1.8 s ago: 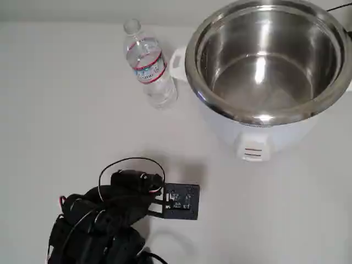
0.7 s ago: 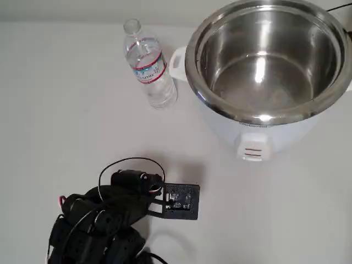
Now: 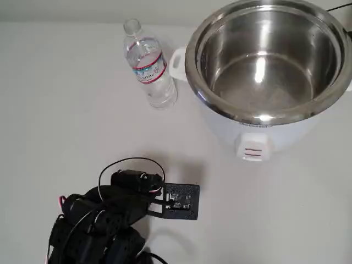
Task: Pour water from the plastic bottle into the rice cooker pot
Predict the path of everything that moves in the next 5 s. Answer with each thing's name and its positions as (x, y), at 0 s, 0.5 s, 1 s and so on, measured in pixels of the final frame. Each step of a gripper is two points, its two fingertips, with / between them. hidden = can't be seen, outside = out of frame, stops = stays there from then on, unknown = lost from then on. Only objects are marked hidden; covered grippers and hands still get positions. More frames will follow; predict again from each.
clear plastic water bottle: (150, 67) (150, 67) (150, 67) (150, 67) (150, 67) (154, 64) (162, 61) (152, 39) (151, 21) (167, 14) (184, 11)
gripper: (161, 185)/(161, 185) (155, 185)/(154, 181) (154, 136)/(137, 132) (139, 109)/(94, 109) (164, 81)/(122, 78) (176, 73)/(138, 70) (179, 65)/(167, 63) (162, 37)/(150, 37) (142, 5)/(128, 1) (167, 11)/outside outside

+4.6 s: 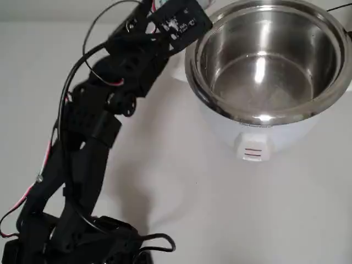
clear plastic water bottle: (170, 12) (187, 11) (204, 10) (219, 11) (222, 12) (217, 6) (217, 6) (218, 7) (219, 10) stops
gripper: (166, 6)/outside outside outside outside outside outside outside outside outside outside outside

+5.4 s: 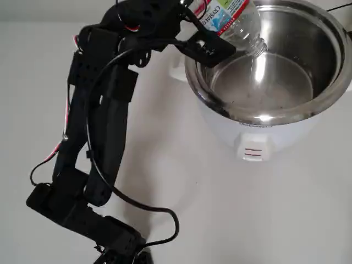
clear plastic water bottle: (219, 12) (223, 14) (217, 9) hidden hidden (130, 57) (136, 59) (143, 60) stops
gripper: outside outside outside outside outside (133, 49)/(123, 49) (151, 72)/(140, 71) (166, 64)/(139, 62) (170, 63)/(135, 60) (168, 72)/(133, 68) (166, 75)/(128, 69)

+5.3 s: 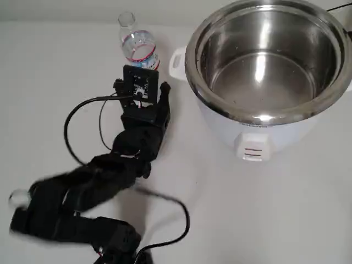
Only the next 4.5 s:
gripper: (164, 80)/(125, 70) (162, 94)/(129, 65) (160, 149)/(157, 138) (160, 185)/(160, 185) (162, 188)/(162, 188) stops

